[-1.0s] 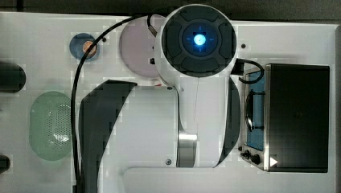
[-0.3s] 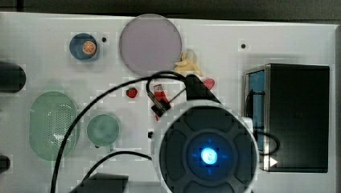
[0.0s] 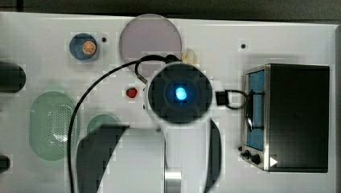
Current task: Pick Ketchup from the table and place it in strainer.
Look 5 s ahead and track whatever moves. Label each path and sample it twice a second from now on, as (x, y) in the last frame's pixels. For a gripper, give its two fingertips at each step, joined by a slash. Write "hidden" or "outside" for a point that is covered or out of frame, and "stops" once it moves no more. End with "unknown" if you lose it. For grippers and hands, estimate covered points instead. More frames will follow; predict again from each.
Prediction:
red ketchup bottle: hidden (161, 103) (161, 103) hidden (161, 103) hidden hidden (90, 93) (65, 115) (50, 122) (57, 126)
gripper: (186, 119)/(159, 97) (182, 118)/(157, 109) (179, 109)/(155, 109) (177, 115)/(155, 118) (175, 115)/(155, 117) (174, 117)/(159, 119) (170, 103)/(151, 106) (112, 100)/(88, 102) (62, 126)/(42, 128) (57, 135)/(38, 138) (62, 133)/(36, 135)

